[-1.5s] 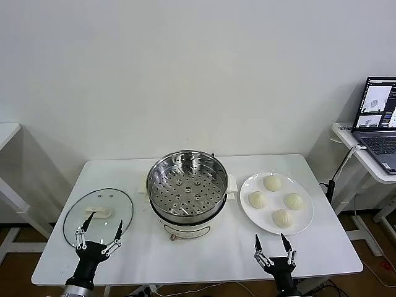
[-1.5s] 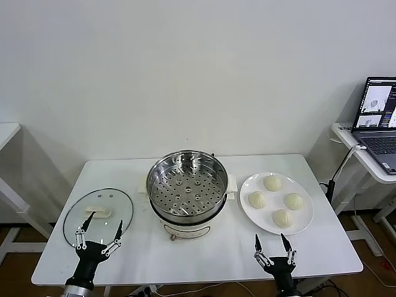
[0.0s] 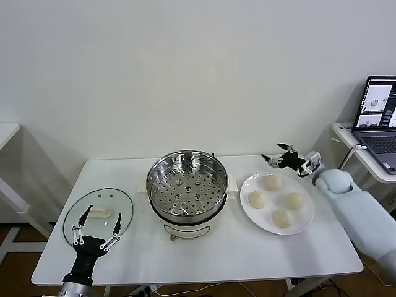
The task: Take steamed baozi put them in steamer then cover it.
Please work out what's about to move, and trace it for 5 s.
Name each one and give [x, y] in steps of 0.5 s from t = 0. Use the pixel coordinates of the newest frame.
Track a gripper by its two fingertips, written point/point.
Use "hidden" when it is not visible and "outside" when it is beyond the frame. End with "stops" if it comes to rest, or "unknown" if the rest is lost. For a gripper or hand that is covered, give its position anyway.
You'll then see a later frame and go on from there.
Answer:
white baozi: [273, 183] [272, 182] [272, 182] [272, 182] [263, 166] [240, 147] [202, 155] [191, 166] [187, 172] stops
robot's right gripper: [274, 148]/[262, 162] [275, 165]/[274, 183] [277, 172]/[279, 190] [276, 175]/[278, 190] [271, 162]/[276, 176] [226, 139]/[240, 150] [193, 155]/[210, 159] [183, 166]/[201, 168] [179, 170]/[201, 172] [191, 155]/[213, 163] [250, 157]/[264, 176]

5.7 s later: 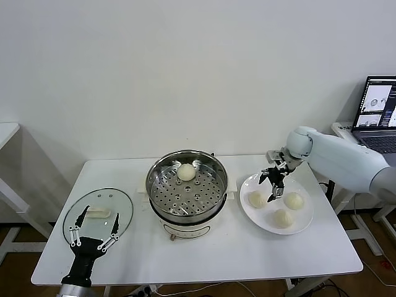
white baozi: [258, 199] [257, 193] [255, 186] [254, 179] [221, 179] [188, 178] [173, 186] [172, 190] stops
robot's left gripper: [87, 206]/[118, 213] [86, 206]/[118, 213] [85, 205]/[117, 212] [86, 202]/[118, 210] [84, 200]/[117, 207] [82, 200]/[115, 206] [81, 199]/[114, 205] [78, 198]/[112, 204] [77, 195]/[111, 201] [79, 197]/[112, 202] [77, 201]/[111, 207]
robot's right gripper: [262, 185]/[270, 204] [257, 189]/[263, 208] [257, 190]/[262, 205] [248, 168]/[255, 182] [209, 157]/[217, 172] [184, 171]/[191, 186] [170, 180]/[177, 195] [168, 181]/[177, 200] [192, 169]/[202, 189] [261, 172]/[271, 193] [282, 199]/[291, 219]

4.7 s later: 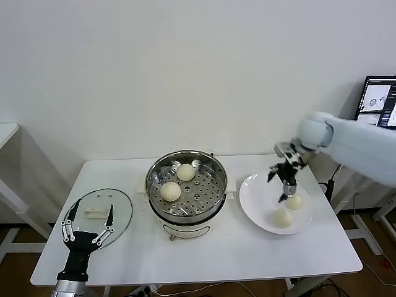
white baozi: [283, 218] [283, 218] [282, 217] [281, 211] [260, 187] [225, 185] [196, 187] [196, 200] [197, 204] stops
robot's right gripper: [274, 186]/[284, 206] [283, 203]/[292, 224] [281, 207]/[288, 225] [279, 206]/[285, 221] [252, 165]/[263, 179] [206, 162]/[224, 169] [187, 191]/[207, 189] [188, 205]/[207, 200] [187, 208]/[211, 201] [189, 178]/[215, 180] [258, 150]/[272, 169]

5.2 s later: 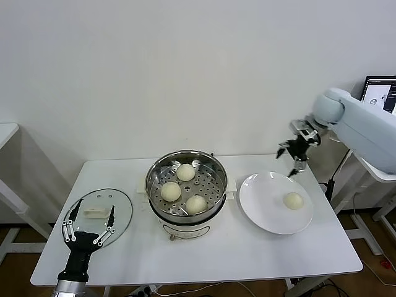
white baozi: [294, 201] [294, 201] [294, 201] [294, 194] [286, 177] [251, 156] [214, 165] [208, 178] [209, 184] stops
robot's left gripper: [80, 199]/[113, 205] [79, 200]/[112, 206] [78, 201]/[112, 206] [77, 200]/[111, 205] [77, 198]/[111, 204] [78, 195]/[112, 201] [76, 194]/[111, 200] [75, 195]/[109, 201] [73, 195]/[108, 201] [72, 194]/[106, 199] [65, 187]/[100, 193]
robot's right gripper: [283, 160]/[293, 179] [298, 183]/[305, 201] [294, 190]/[300, 208] [293, 192]/[298, 207] [287, 169]/[294, 183] [245, 147]/[253, 162] [210, 159]/[219, 173] [206, 174]/[215, 187] [205, 174]/[217, 191] [203, 167]/[215, 185] [187, 132]/[189, 156]

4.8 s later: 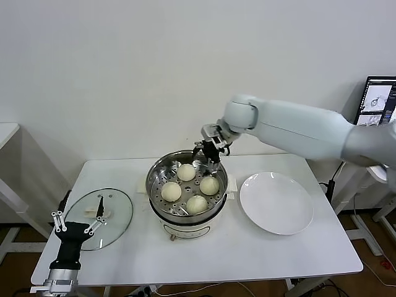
glass lid with cream handle: [98, 219] [98, 219] [98, 219] [98, 219] [98, 219] [98, 219] [98, 219] [97, 219] [95, 218] [88, 212] [89, 183]
robot's left gripper: [68, 191]/[103, 197] [64, 184]/[97, 190] [68, 183]/[95, 193] [80, 200]/[94, 212] [86, 205]/[95, 218] [89, 200]/[96, 213] [91, 195]/[99, 207] [93, 194]/[99, 205] [95, 199]/[97, 203] [89, 196]/[90, 198] [71, 160]/[74, 162]
robot's right gripper: [195, 155]/[204, 177] [209, 103]/[197, 126] [268, 125]/[246, 135] [284, 169]/[260, 173] [283, 186]/[259, 188] [280, 192]/[257, 195] [279, 194]/[256, 197] [279, 194]/[256, 197] [278, 193]/[255, 196] [277, 192]/[254, 195] [279, 190]/[256, 193]

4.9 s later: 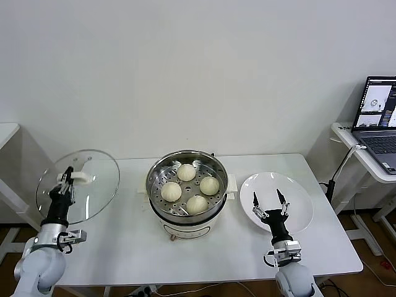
glass lid with cream handle: [78, 186] [132, 169] [170, 173] [191, 176] [191, 179] [188, 181] stops
robot's left gripper: [70, 168]/[72, 170] [113, 144]/[115, 146] [167, 148]/[169, 151] [185, 151]/[186, 154] [188, 153]/[189, 156] [188, 156]/[188, 159] [186, 157]/[186, 160] [185, 159]/[186, 161] [184, 158]/[185, 166] [179, 156]/[184, 175] [137, 142]/[156, 160]
robot's right gripper: [279, 190]/[255, 194] [281, 188]/[257, 190] [282, 187]/[258, 189] [282, 187]/[258, 189] [282, 187]/[258, 190] [281, 187]/[257, 189] [280, 186]/[257, 188] [280, 185]/[257, 188] [280, 186]/[257, 188] [280, 184]/[257, 186] [285, 185]/[262, 186]

